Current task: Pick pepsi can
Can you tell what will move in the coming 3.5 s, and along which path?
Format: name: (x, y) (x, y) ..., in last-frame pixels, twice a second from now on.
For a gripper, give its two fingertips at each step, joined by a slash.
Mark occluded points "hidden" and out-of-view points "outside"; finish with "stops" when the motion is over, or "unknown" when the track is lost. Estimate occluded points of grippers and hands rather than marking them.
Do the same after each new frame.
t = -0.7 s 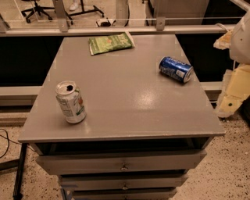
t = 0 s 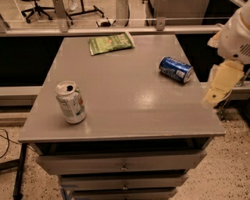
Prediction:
robot gripper: (207, 105)/(209, 44) (184, 98)/(194, 49) (166, 91)/(180, 52) (157, 86)/(172, 53) (158, 83)/(172, 54) (163, 82)/(177, 56) (167, 83)/(180, 59) (168, 78)/(178, 61)

